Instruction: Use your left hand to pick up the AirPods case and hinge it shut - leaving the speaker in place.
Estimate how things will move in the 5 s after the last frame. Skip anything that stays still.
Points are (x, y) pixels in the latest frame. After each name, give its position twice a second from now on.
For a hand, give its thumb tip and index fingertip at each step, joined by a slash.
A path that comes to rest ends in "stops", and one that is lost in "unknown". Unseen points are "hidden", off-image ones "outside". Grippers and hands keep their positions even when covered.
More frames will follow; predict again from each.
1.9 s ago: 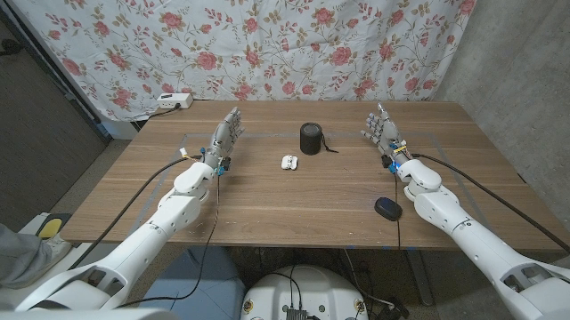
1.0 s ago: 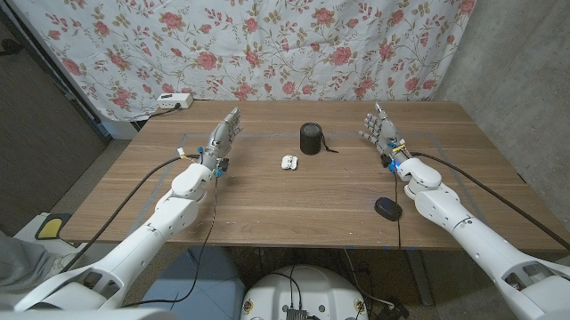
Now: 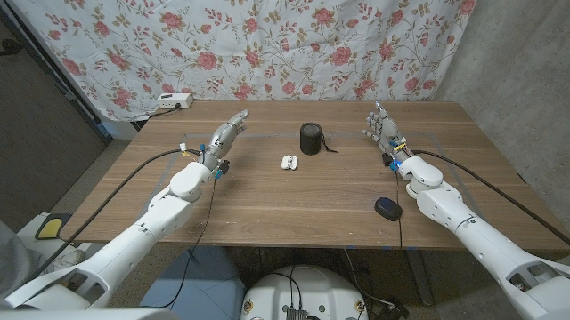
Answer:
left robot hand: (247, 111)/(246, 116) (248, 110)/(244, 107) (255, 117)/(244, 100) (259, 121)/(246, 95) (264, 124)/(248, 91) (267, 126)/(252, 90) (270, 128)/(257, 90) (273, 130)/(262, 91) (276, 134)/(270, 93) (279, 138)/(275, 98) (281, 142)/(279, 102)

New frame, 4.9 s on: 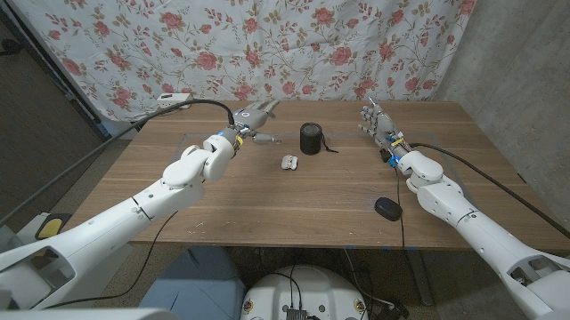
left robot hand: (281, 141)/(279, 101) (281, 146)/(282, 105) (283, 151)/(285, 112) (285, 156)/(288, 117) (287, 160)/(291, 123) (288, 164)/(293, 127) (289, 166)/(294, 131) (289, 168)/(293, 138) (289, 169)/(291, 145) (289, 170)/(290, 152) (290, 172)/(290, 155)

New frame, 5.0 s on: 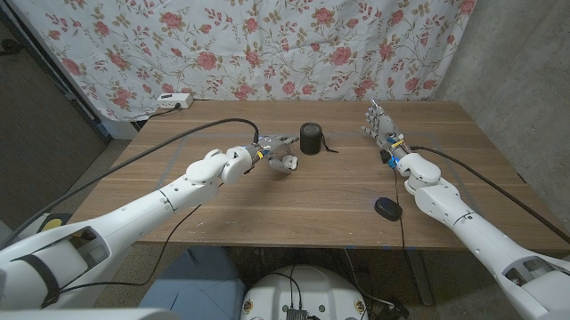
white AirPods case: (289, 163) (289, 163) (291, 163) (291, 163) (289, 161) (289, 159) (292, 155) (295, 151) (297, 143) (297, 137) (296, 132)
left robot hand: (290, 172)/(290, 155) (290, 172)/(290, 156) (291, 172)/(291, 156) (292, 172)/(291, 156) (289, 170)/(289, 153) (289, 168)/(290, 151) (292, 164)/(292, 147) (295, 160)/(293, 143) (296, 153)/(294, 136) (296, 146)/(294, 130) (295, 140)/(293, 125)

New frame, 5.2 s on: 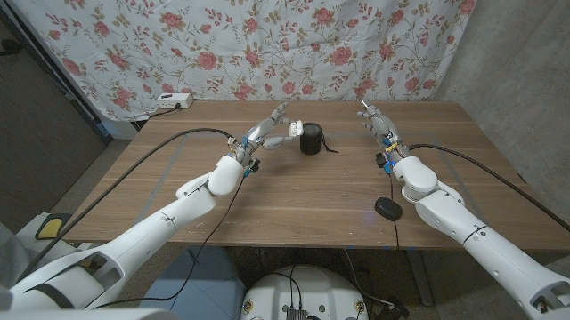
white AirPods case: (296, 130) (295, 121) (293, 115) (291, 109) (289, 103) (294, 104) (298, 106) (301, 107) (304, 109) (307, 110) (309, 112)
left robot hand: (295, 138)/(292, 123) (297, 131)/(290, 115) (296, 125)/(288, 109) (295, 119)/(286, 104) (294, 113)/(283, 99) (297, 114)/(289, 100) (302, 116)/(293, 102) (305, 117)/(296, 103) (308, 119)/(299, 105) (310, 120)/(302, 107) (312, 122)/(304, 109)
right robot hand: (362, 100)/(358, 113) (361, 99)/(355, 113) (362, 98)/(357, 110) (362, 98)/(358, 108) (363, 98)/(360, 105) (365, 97)/(361, 105) (363, 95)/(357, 104) (354, 96)/(348, 104) (346, 96)/(339, 104) (338, 96)/(332, 104) (335, 94)/(329, 103)

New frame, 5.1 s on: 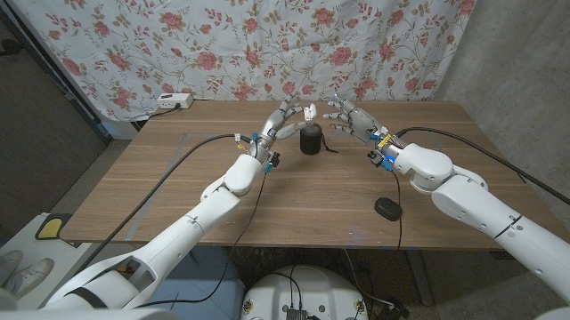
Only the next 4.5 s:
white AirPods case: (310, 112) (313, 114) (314, 116) (313, 118) (313, 120) (306, 121) (297, 123) (290, 123) stops
left robot hand: (313, 123)/(305, 109) (314, 124)/(307, 110) (316, 125)/(309, 112) (318, 127)/(310, 113) (319, 129)/(310, 114) (311, 130)/(303, 116) (302, 132)/(294, 117) (295, 133)/(286, 118) stops

